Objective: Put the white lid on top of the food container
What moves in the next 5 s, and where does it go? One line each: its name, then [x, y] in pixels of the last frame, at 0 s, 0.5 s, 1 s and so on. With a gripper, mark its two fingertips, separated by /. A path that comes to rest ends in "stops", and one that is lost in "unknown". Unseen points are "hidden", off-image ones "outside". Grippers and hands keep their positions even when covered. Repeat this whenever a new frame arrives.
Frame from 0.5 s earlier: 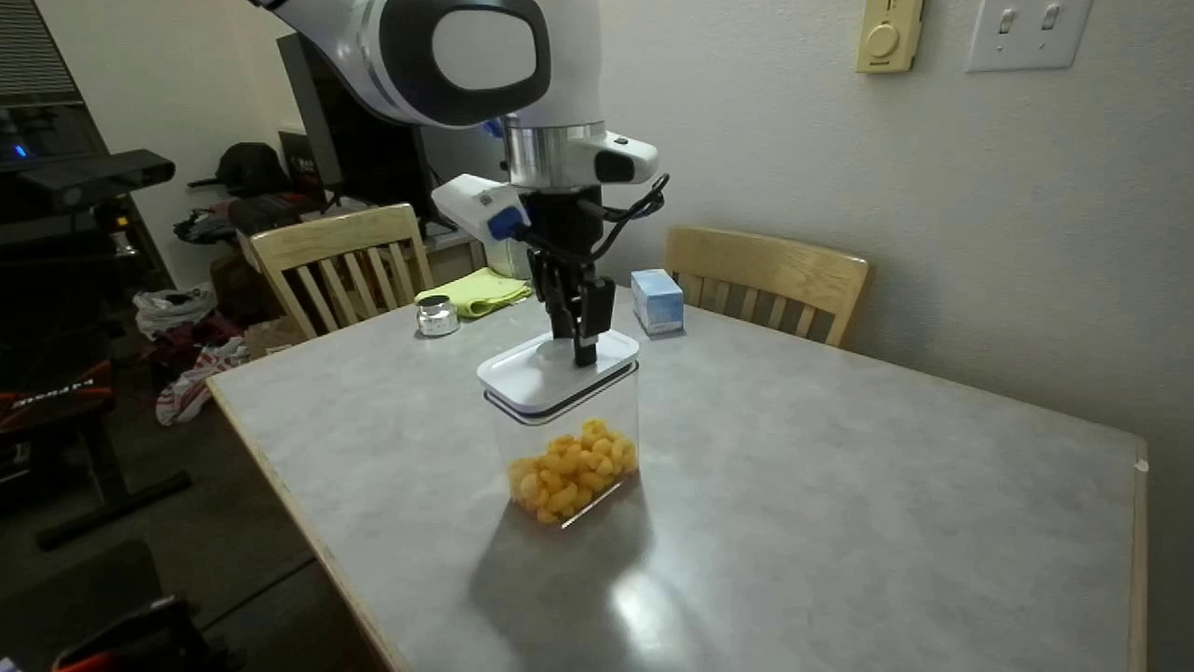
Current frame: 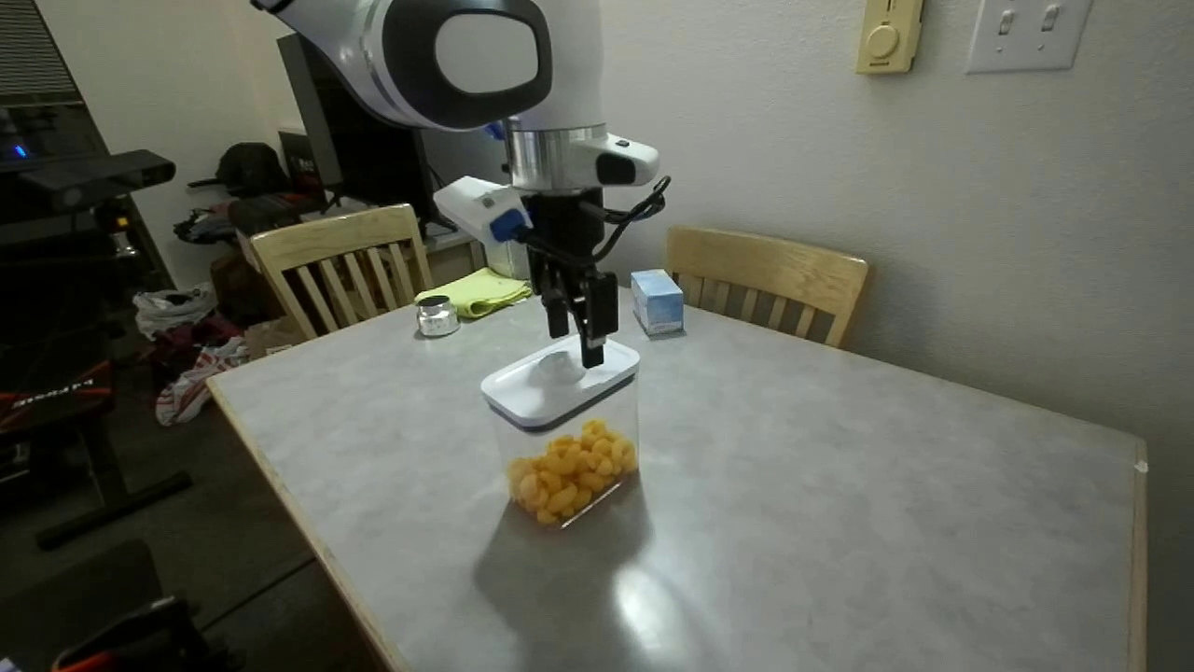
gripper: [593, 363]/[561, 338] [600, 354]/[564, 327] [588, 346]/[573, 335] [560, 338]/[560, 337] [556, 339]/[556, 339] [556, 352]/[556, 352] [554, 365]/[553, 365] [570, 366]/[570, 365] [571, 373]/[570, 372] [574, 375]/[573, 375] [564, 349]/[563, 349]

